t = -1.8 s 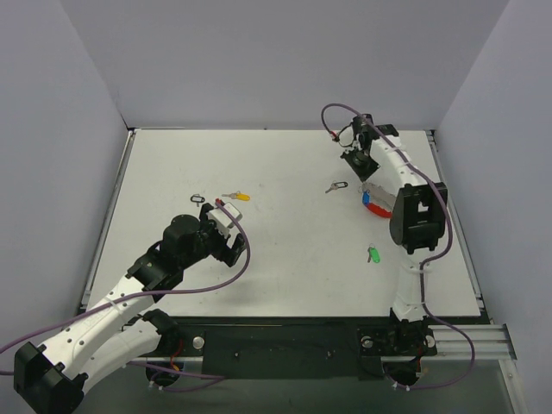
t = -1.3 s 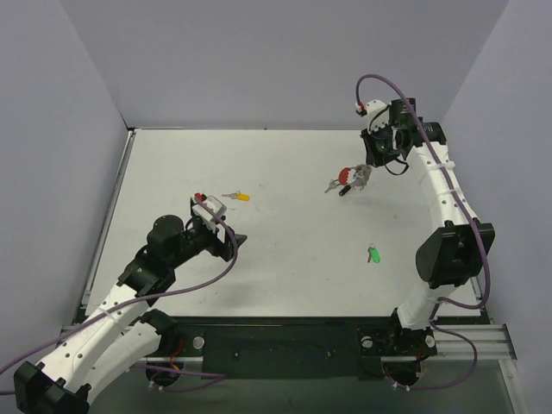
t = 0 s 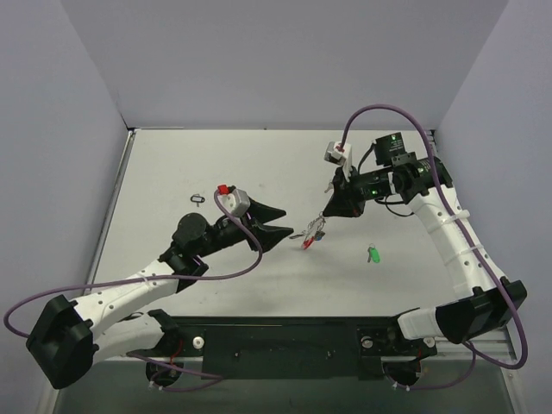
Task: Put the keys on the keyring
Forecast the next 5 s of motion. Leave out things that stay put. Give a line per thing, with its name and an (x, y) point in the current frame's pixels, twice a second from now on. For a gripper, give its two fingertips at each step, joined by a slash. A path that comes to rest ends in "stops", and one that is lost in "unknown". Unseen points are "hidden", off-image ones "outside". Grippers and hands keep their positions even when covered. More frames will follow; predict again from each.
metal keyring with red handle: (314, 232) (314, 253) (316, 255) (317, 257) (314, 259) (310, 261) (306, 265) stops
robot's left gripper: (285, 212)/(293, 228) (303, 217)/(308, 228) (314, 227)/(318, 237) (316, 230)/(318, 234) (319, 236)/(319, 236) (313, 239)/(313, 239) (299, 252)/(299, 252) (300, 256)/(300, 256) (303, 253)/(303, 253) stops
robot's right gripper: (323, 213)/(324, 211) (321, 229)/(321, 227) (319, 232)/(319, 230) (318, 234)/(318, 231) (320, 235)/(320, 233) (318, 237)/(318, 234) (322, 250)/(321, 230) (330, 270)/(320, 251) (322, 261)/(316, 245) (317, 264)/(312, 252) (309, 259)/(306, 250)

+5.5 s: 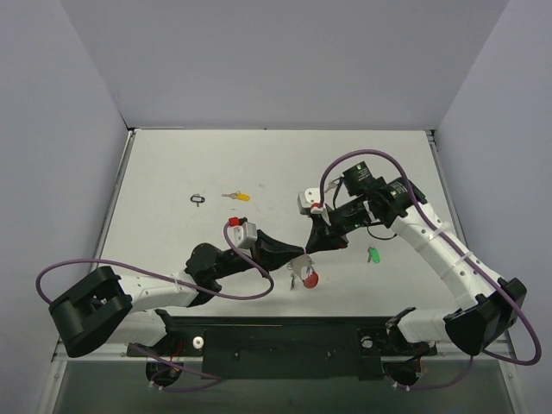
metal keyring with red handle: (304, 270) (306, 263) (315, 263) (318, 266) (318, 265) (319, 265) (318, 263) (312, 256) (306, 256) stops
robot's left gripper: (303, 250)/(303, 250) (294, 243)/(297, 253) (292, 232)/(302, 256) (305, 239)/(312, 257) (315, 245)/(316, 249) (318, 248)/(318, 248) (313, 249)/(313, 249) (311, 237)/(311, 237) (309, 233)/(309, 233) (305, 238)/(305, 238) (303, 238)/(303, 238)
robot's right gripper: (306, 252)/(306, 249) (307, 247)/(307, 245) (315, 249)/(315, 247) (318, 250)/(318, 248) (318, 250)/(318, 248) (321, 252)/(320, 249) (330, 249)/(328, 238) (326, 257)/(322, 245) (316, 257)/(313, 247) (321, 240)/(319, 226) (311, 246)/(308, 235)

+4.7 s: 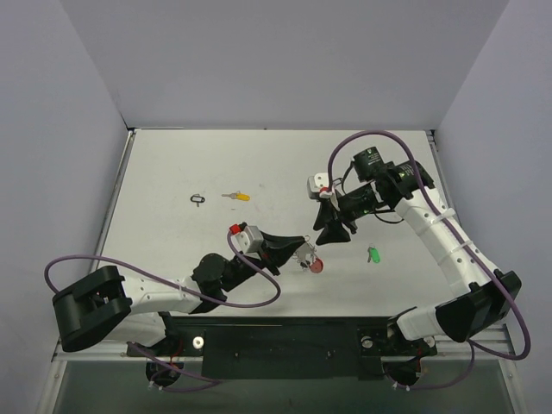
metal keyring with red handle: (309, 257) (299, 260) (297, 260) (311, 265) (325, 270) (325, 270) (325, 270) (325, 270) (325, 270) (322, 268) (315, 264)
robot's left gripper: (304, 239)/(304, 239) (304, 239)/(304, 239) (304, 239)/(304, 239) (294, 231)/(303, 245) (282, 242)/(293, 258) (318, 255)/(329, 268) (336, 272)/(347, 279) (338, 275)/(348, 280) (342, 276)/(348, 279) (347, 280)/(347, 280) (339, 275)/(339, 275)
robot's right gripper: (316, 243)/(313, 230) (309, 245)/(307, 237) (307, 243)/(306, 241) (313, 243)/(313, 240) (321, 238)/(321, 236) (356, 242)/(361, 238) (371, 229)/(377, 226) (371, 230)/(376, 227) (371, 230)/(377, 228) (371, 231)/(377, 228) (369, 236)/(374, 233)

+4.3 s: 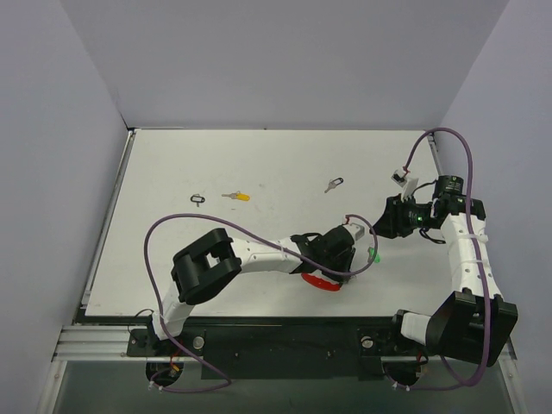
metal keyring with red handle: (325, 270) (318, 265) (311, 261) (310, 255) (309, 255) (301, 260) (311, 257) (321, 251) (323, 242) stops
robot's left gripper: (345, 278)/(347, 279) (347, 280)/(347, 280) (328, 261)/(328, 261) (323, 249)/(323, 249) (310, 239)/(310, 239) (299, 246)/(299, 246) (308, 241)/(308, 241) (320, 236)/(320, 236) (320, 226)/(320, 226) (326, 223)/(326, 223) (328, 222)/(328, 222)
robot's right gripper: (371, 231)/(377, 228) (371, 231)/(377, 229) (355, 266)/(355, 255) (345, 262)/(343, 246) (339, 248)/(339, 232) (323, 257)/(321, 241) (320, 258)/(318, 243) (325, 254)/(328, 241) (331, 234)/(337, 224) (330, 231)/(338, 219) (330, 229)/(338, 217)

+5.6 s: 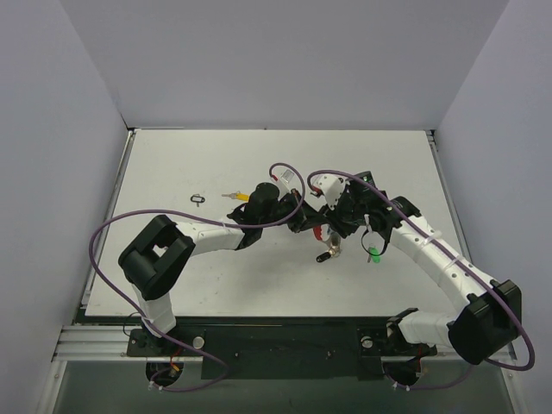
robot's right gripper: (333, 226)/(339, 218) (337, 221)/(344, 213) (332, 225)/(341, 212) (333, 221)/(337, 211) (331, 223)/(334, 214) (330, 220)/(332, 214) (330, 219)/(331, 216) (330, 219)/(331, 217) (327, 218)/(330, 214) (325, 215)/(327, 212) (328, 212)/(329, 210)

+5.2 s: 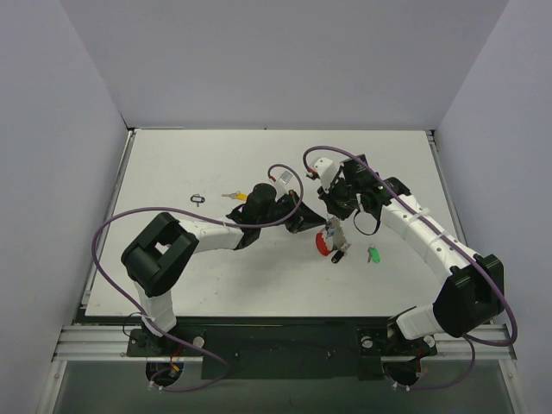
metal keyring with red handle: (331, 238) (330, 239) (328, 240) (328, 240) (328, 240) (328, 240) (328, 240) (320, 250) stops
robot's left gripper: (325, 222)/(325, 222) (322, 226)/(322, 226) (309, 221)/(313, 219) (304, 218)/(308, 221) (314, 217)/(317, 222) (321, 217)/(322, 221) (321, 218)/(322, 223) (320, 219)/(322, 224) (281, 214)/(290, 219) (211, 199)/(224, 191) (209, 213)/(224, 211)
robot's right gripper: (330, 211)/(331, 209) (327, 213)/(329, 211) (324, 215)/(325, 213) (321, 217)/(323, 215) (321, 217)/(322, 215) (321, 217)/(322, 216) (321, 217)/(322, 216) (321, 217)/(323, 215) (325, 228)/(328, 223) (331, 232)/(340, 221) (343, 225)/(354, 224)

